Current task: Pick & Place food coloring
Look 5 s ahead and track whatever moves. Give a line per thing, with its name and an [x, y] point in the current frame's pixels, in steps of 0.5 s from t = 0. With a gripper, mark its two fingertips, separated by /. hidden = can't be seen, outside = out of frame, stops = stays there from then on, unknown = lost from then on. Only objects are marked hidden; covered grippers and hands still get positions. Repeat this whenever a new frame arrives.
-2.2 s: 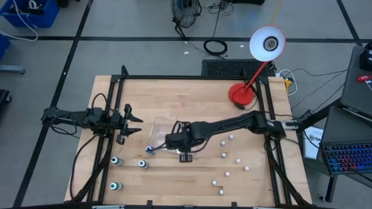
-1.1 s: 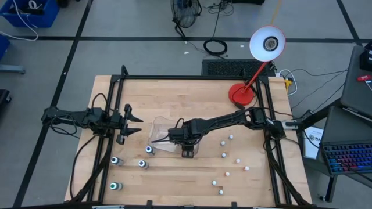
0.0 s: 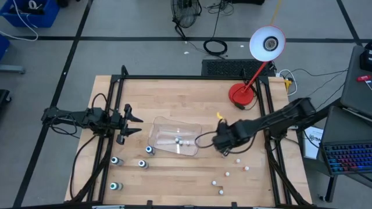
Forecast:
robot's right gripper: [229, 139]/[233, 135] [230, 138]/[235, 134] [229, 137]/[233, 134] [230, 138]/[233, 134] [230, 138]/[234, 134] [231, 138]/[233, 136] [222, 127]/[223, 126] [181, 121]/[182, 118] [188, 126]/[188, 124] [196, 135]/[196, 134] [195, 138]/[196, 134]

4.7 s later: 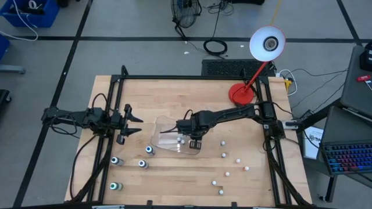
robot's right gripper: [196, 135]/[196, 134] [195, 139]/[196, 133] [199, 135]/[201, 130] [224, 138]/[228, 134] [221, 144]/[224, 140] [220, 145]/[223, 141] [221, 144]/[223, 141] [219, 144]/[220, 142] [206, 136]/[206, 134] [185, 135]/[185, 133] [184, 132]/[184, 130]

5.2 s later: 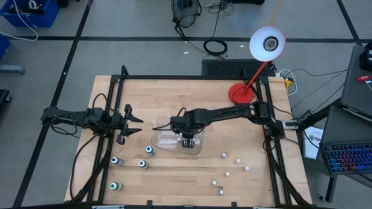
red food coloring bottle: [246, 169] [246, 169] [246, 169] [246, 169] hidden hidden hidden hidden hidden hidden [193, 144]
robot's right gripper: [186, 134]/[186, 132] [188, 137]/[188, 133] [188, 134]/[189, 130] [219, 151]/[222, 146] [244, 166]/[248, 163] [245, 168]/[249, 165] [245, 169]/[248, 166] [245, 170]/[249, 167] [246, 170]/[247, 169] [226, 168]/[227, 166] [191, 143]/[190, 141]

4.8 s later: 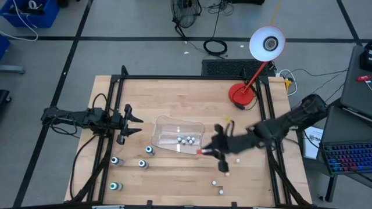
red food coloring bottle: [202, 152] [180, 133] hidden hidden hidden [197, 146] stops
robot's right gripper: [202, 153]/[202, 151] [182, 134]/[182, 132] [193, 130]/[193, 129] [199, 131]/[199, 129] [199, 133]/[200, 129] [197, 132]/[198, 129] [210, 143]/[211, 140] [227, 155]/[228, 150] stops

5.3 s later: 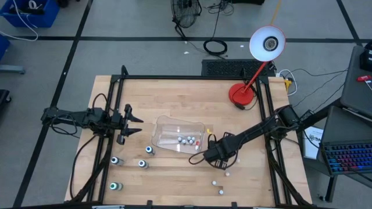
small white-capped food coloring bottle: [193, 139] hidden hidden hidden hidden hidden hidden hidden [194, 147] stops
robot's right gripper: [224, 153]/[225, 148] [221, 151]/[221, 149] [198, 133]/[198, 131] [181, 131]/[181, 128] [187, 133]/[187, 131] [192, 137]/[191, 135] [193, 138]/[192, 136] [193, 140]/[190, 136] [191, 134]/[188, 129] [201, 142]/[203, 137] [233, 156]/[236, 151]

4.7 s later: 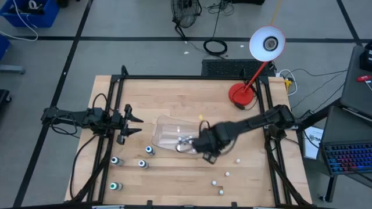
small white-capped food coloring bottle: [238, 161] hidden hidden hidden hidden hidden [184, 127] hidden hidden hidden [179, 130]
robot's right gripper: [216, 148]/[220, 142] [238, 156]/[242, 151] [238, 162]/[242, 158] [237, 162]/[241, 159] [231, 159]/[232, 158] [200, 146]/[200, 145] [175, 129]/[175, 127] [170, 131]/[170, 130] [180, 130]/[180, 128] [184, 132]/[184, 130] [185, 133]/[185, 128]

